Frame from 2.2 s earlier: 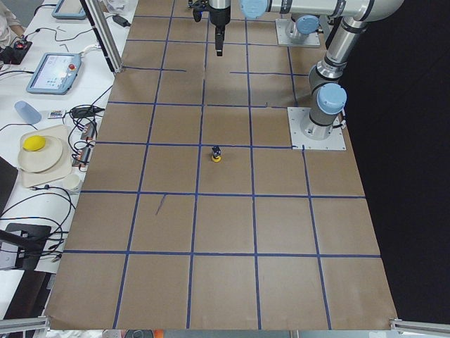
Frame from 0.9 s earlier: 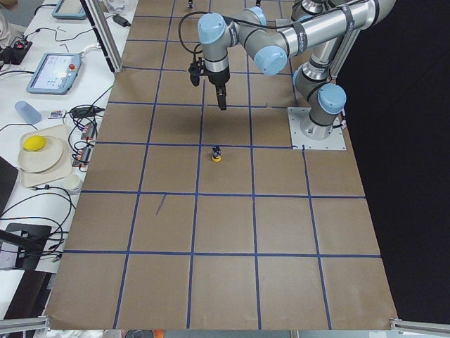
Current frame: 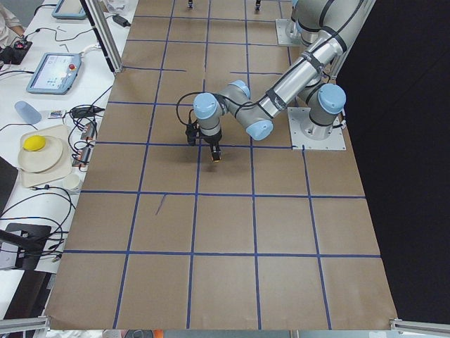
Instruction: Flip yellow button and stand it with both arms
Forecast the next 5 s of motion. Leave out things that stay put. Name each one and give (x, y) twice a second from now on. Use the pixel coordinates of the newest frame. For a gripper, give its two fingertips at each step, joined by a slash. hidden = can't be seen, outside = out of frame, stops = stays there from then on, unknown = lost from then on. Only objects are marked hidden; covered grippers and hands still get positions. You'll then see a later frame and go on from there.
yellow push button with black body: (216, 154) (217, 153) (218, 143) (218, 103) (217, 63) (217, 37) hidden hidden hidden hidden hidden
robot gripper: (217, 159)/(217, 151) (218, 157)/(218, 151) (219, 144)/(218, 141) (218, 103)/(218, 102) (217, 62)/(217, 63) (217, 35)/(217, 38) outside outside outside outside outside

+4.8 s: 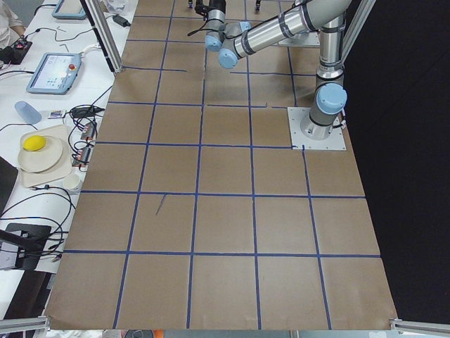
robot gripper: outside outside outside outside outside outside outside (210, 30)/(210, 25) (211, 43)/(211, 39) (210, 53)/(210, 48) (208, 52)/(209, 47)

